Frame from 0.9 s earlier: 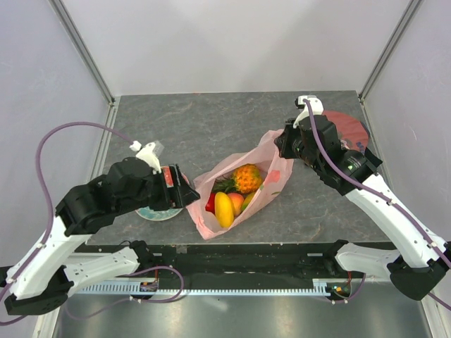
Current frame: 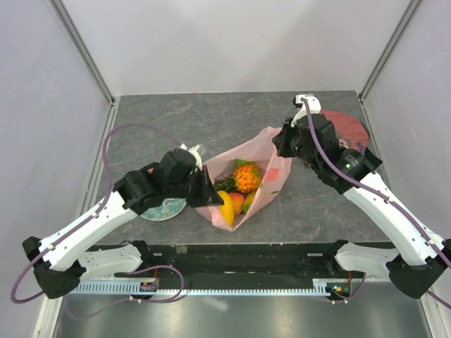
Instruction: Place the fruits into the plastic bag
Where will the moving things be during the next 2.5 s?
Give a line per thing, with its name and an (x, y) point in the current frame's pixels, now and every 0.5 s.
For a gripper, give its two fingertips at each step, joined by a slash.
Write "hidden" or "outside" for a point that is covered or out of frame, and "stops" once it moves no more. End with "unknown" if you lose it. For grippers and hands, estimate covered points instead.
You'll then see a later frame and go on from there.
pink plastic bag: (245, 180) (238, 136) (244, 146) (245, 144) (247, 149) (247, 149)
small pineapple: (243, 179) (248, 149) (248, 153) (250, 154) (254, 158) (254, 158)
long yellow fruit: (225, 208) (216, 140) (220, 141) stops
orange-red mango: (235, 203) hidden hidden (233, 166) stops
green-yellow mango: (250, 202) hidden hidden (247, 177) stops
green fruit: (244, 165) (251, 140) hidden hidden (270, 148) (270, 148)
robot's left gripper: (223, 201)/(223, 201) (202, 97)/(202, 97) (205, 113)/(206, 113) (181, 105)/(201, 102) (141, 114)/(163, 106) (128, 153)/(150, 145)
robot's right gripper: (274, 139)/(274, 139) (281, 94)/(281, 94) (269, 111)/(269, 111) (265, 103)/(292, 101) (324, 96)/(353, 103) (331, 136)/(359, 144)

